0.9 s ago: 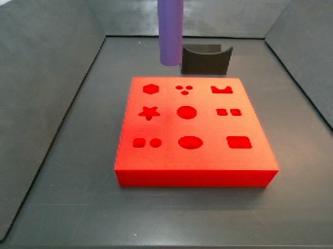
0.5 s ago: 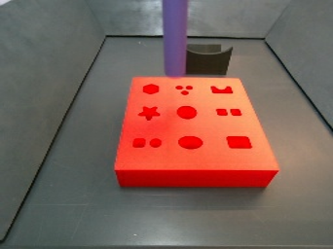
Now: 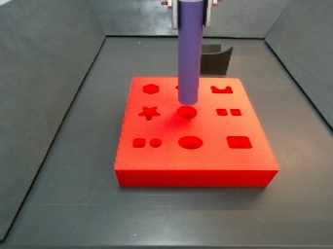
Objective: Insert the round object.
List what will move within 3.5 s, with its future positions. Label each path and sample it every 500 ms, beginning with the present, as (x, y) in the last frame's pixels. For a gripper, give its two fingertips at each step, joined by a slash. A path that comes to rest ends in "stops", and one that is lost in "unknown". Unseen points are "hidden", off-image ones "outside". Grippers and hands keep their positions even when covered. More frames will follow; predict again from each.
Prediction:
purple cylinder: (190, 51) (193, 61) (190, 69) (192, 70) (191, 70) (190, 73) (185, 86) (181, 94)
red block with shaped holes: (192, 130) (192, 130) (192, 130) (192, 130) (192, 130) (191, 130) (187, 130) (184, 129)
robot gripper: (176, 29)/(207, 27) (180, 41)/(209, 38) (178, 49)/(208, 48) (180, 50)/(209, 50) (179, 50)/(209, 50) (178, 52)/(207, 53) (173, 66)/(200, 67) (170, 73)/(196, 75)

